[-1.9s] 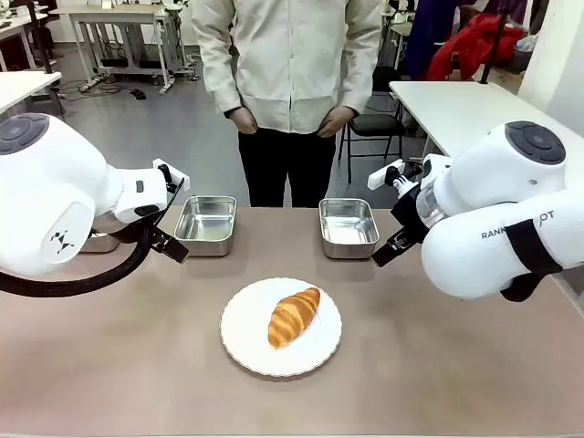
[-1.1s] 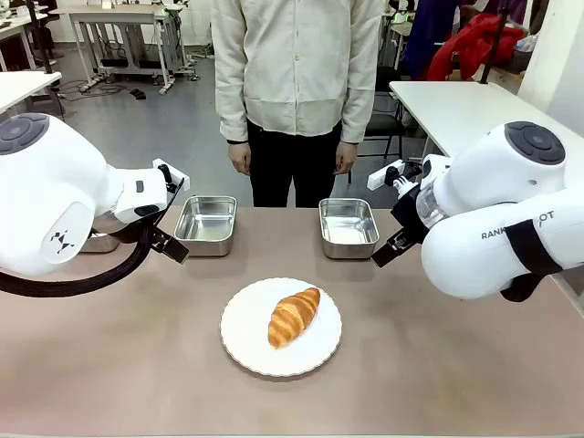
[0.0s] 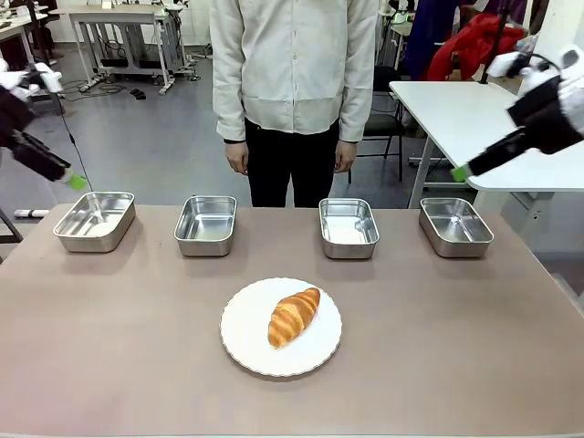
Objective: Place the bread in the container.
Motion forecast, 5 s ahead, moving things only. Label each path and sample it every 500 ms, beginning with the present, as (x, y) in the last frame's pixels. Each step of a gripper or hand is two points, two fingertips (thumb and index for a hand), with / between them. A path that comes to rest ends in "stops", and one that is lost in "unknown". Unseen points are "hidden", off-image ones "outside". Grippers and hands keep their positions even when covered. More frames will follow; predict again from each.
robot's left gripper: (70, 188)/(56, 169) (12, 190)/(11, 175) (22, 186)/(20, 169) outside outside outside stops
robot's right gripper: (479, 160)/(453, 174) (509, 165)/(490, 180) (505, 164)/(485, 180) (534, 137)/(515, 147) (542, 124)/(523, 132) stops

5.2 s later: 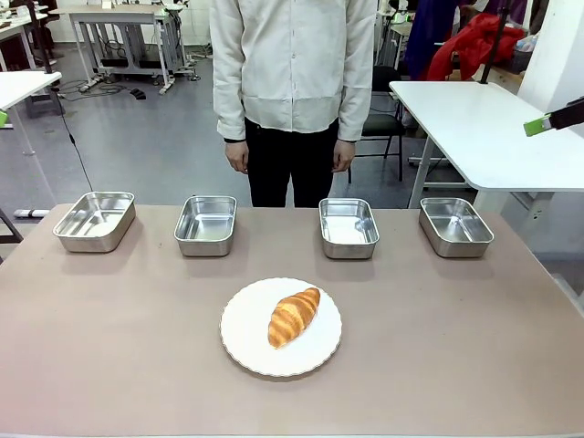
hand on the left: (245, 168)/(247, 175) (245, 168)/(247, 175) (245, 168)/(247, 175) (245, 168)/(247, 175) (245, 168)/(247, 175) (247, 167)/(249, 174) (250, 163)/(252, 170) (254, 160)/(255, 167) (266, 165)/(268, 172) (258, 161)/(260, 167) (245, 166)/(248, 172)
hand on the right: (335, 165)/(333, 172) (336, 165)/(333, 172) (336, 165)/(333, 172) (335, 165)/(333, 172) (335, 165)/(333, 172) (335, 168)/(334, 177) (336, 176)/(338, 187) (338, 184)/(342, 198) stops
robot's right gripper: (544, 121)/(524, 128) (544, 121)/(524, 128) (544, 121)/(524, 128) (544, 121)/(525, 128) (544, 121)/(525, 128) (544, 121)/(524, 128) (544, 121)/(524, 128) (544, 121)/(524, 128) (544, 121)/(524, 128) (544, 121)/(524, 128) (486, 88)/(462, 86)

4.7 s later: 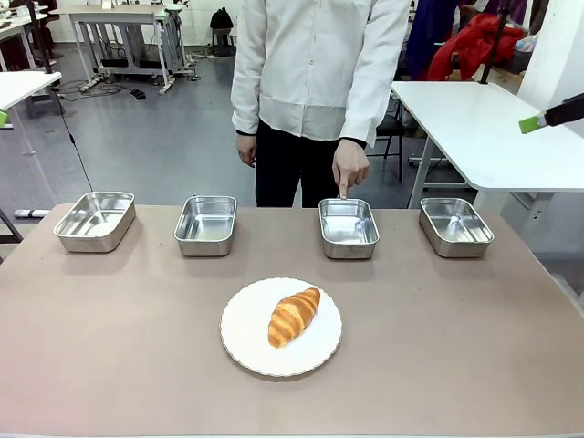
hand on the left: (252, 161)/(254, 167) (241, 169)/(244, 176) stops
robot's right gripper: (537, 118)/(517, 123) (441, 84)/(413, 75) (357, 129)/(320, 117) (337, 149)/(297, 138) (340, 159)/(299, 145) (312, 207)/(268, 185) (305, 259)/(260, 235) (315, 321)/(271, 293) (320, 327)/(275, 300) (317, 324)/(275, 295) (309, 321)/(270, 295)

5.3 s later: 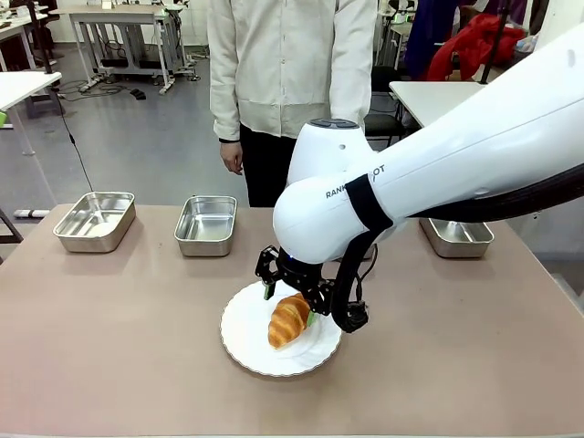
golden croissant: (294, 318) (294, 318) (294, 317) (292, 317) (292, 317) (317, 277) (340, 225) (343, 199) (341, 200) (346, 207) (346, 210)
robot's right gripper: (306, 323)/(269, 298) (305, 332)/(268, 308) (300, 334)/(275, 317) (296, 329)/(280, 317) (293, 327)/(281, 318) (314, 289)/(300, 283) (353, 230)/(338, 228) (343, 204)/(330, 203) (340, 203)/(327, 203) (352, 216)/(339, 216) (360, 212)/(326, 211)

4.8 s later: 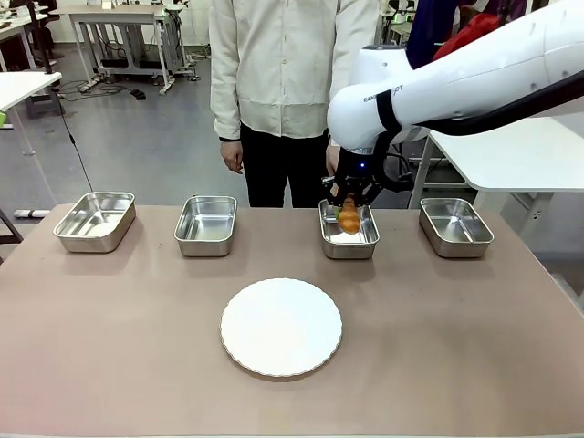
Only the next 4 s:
golden croissant: (346, 209) (346, 211) (345, 223) (344, 231) stops
hand on the right: (333, 182)/(342, 197) (333, 182)/(342, 197) (333, 182)/(342, 197) (333, 182)/(342, 197) (329, 176)/(337, 191) (330, 167)/(334, 178) (337, 163)/(336, 168) stops
robot's right gripper: (353, 216)/(333, 215) (357, 213)/(331, 213) (363, 211)/(327, 210) (363, 211)/(327, 210) (363, 211)/(327, 210) (383, 206)/(345, 204) (417, 239)/(376, 238) (415, 243)/(374, 246) (418, 243)/(377, 246)

